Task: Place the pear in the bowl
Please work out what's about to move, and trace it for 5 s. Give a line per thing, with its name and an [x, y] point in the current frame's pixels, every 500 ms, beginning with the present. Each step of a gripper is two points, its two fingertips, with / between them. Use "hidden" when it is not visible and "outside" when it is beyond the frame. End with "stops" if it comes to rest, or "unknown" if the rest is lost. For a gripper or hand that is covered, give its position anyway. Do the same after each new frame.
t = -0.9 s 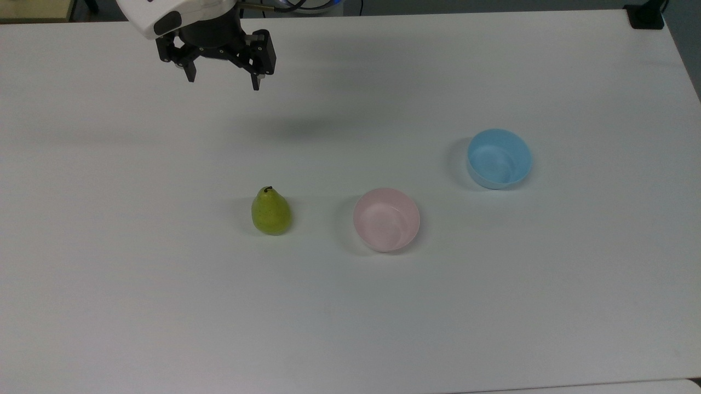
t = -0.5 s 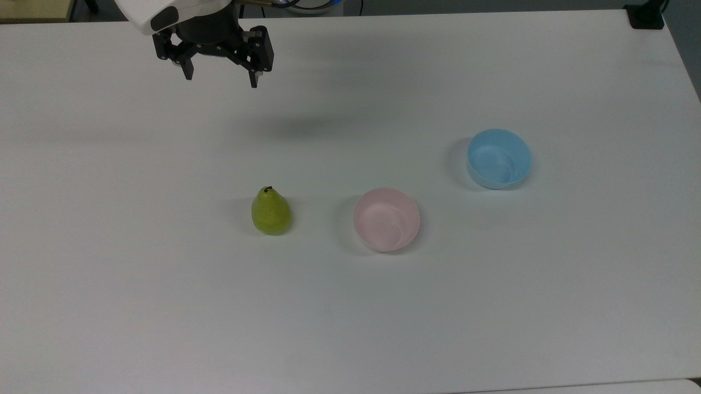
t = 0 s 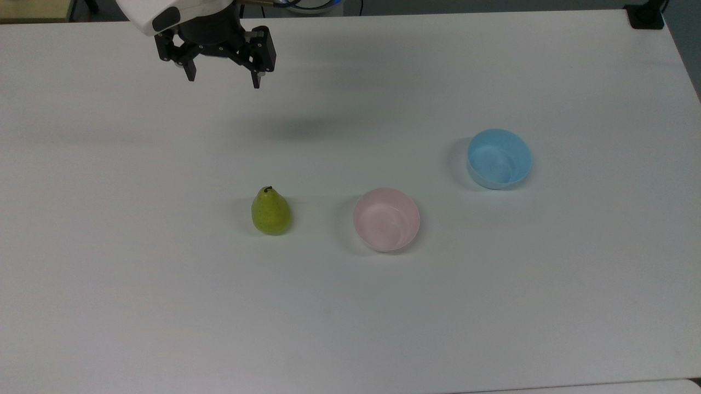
green pear: [272, 212] [272, 212] [272, 212] [272, 212] [272, 214] [285, 202] [354, 202] [392, 207] [393, 217] stops
gripper: [195, 78]/[254, 84] [206, 146]/[261, 148] [239, 193]/[290, 191] [244, 209]/[293, 207] [254, 214]/[287, 212] [257, 196]/[293, 195] [347, 195]/[384, 192] [378, 208]/[411, 205] [372, 211]/[418, 207] [356, 187]/[410, 184] [241, 95]/[300, 102]

